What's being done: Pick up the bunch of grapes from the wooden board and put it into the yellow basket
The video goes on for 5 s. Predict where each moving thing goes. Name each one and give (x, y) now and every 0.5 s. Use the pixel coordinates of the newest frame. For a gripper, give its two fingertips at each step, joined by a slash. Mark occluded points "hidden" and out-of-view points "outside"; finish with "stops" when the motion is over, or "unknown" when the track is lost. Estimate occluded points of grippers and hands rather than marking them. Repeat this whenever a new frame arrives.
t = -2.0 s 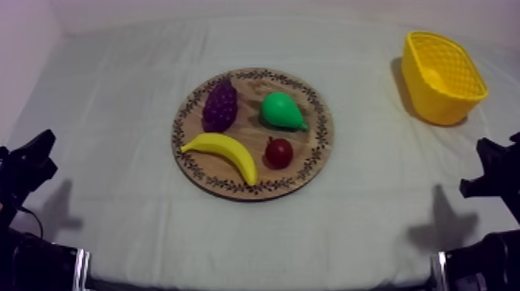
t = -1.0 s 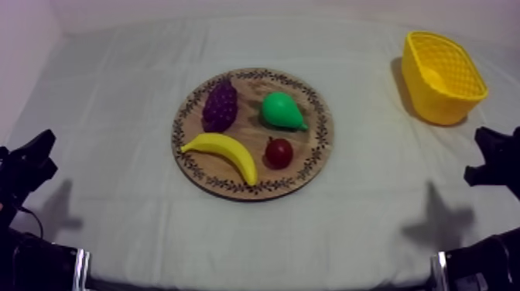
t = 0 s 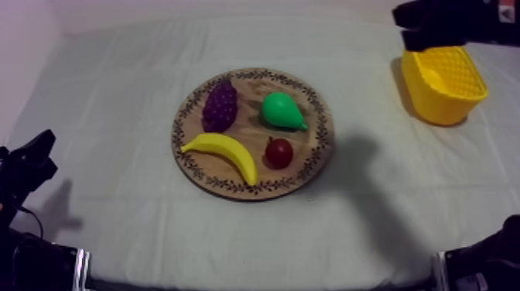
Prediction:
purple toy grapes: (220, 106) (220, 106) (220, 106) (220, 106) (220, 106) (220, 106) (220, 106) (220, 106) (220, 106) (223, 103) (246, 75)
robot's right gripper: (405, 24)/(405, 24) outside outside (220, 9)/(220, 9) (219, 29)/(226, 26) (196, 55)/(245, 39) (196, 61)/(254, 43) (201, 82)/(253, 63) (205, 106)/(251, 88) (214, 111)/(246, 97) (226, 86)/(261, 71)

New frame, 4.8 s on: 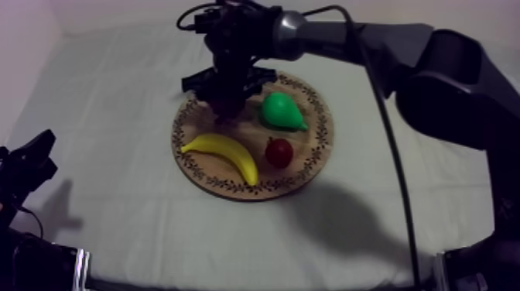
purple toy grapes: (227, 98) (274, 42) (365, 23) (444, 13) (463, 36) (455, 42) (447, 70) (445, 92) stops
robot's right gripper: (218, 102)/(251, 88) (260, 47)/(298, 34) outside (434, 12)/(468, 14) (455, 37)/(487, 43) (448, 37)/(479, 48) (455, 30)/(487, 38) (464, 23)/(497, 28) (454, 28)/(488, 22) (476, 75)/(508, 52) (466, 126)/(500, 106)

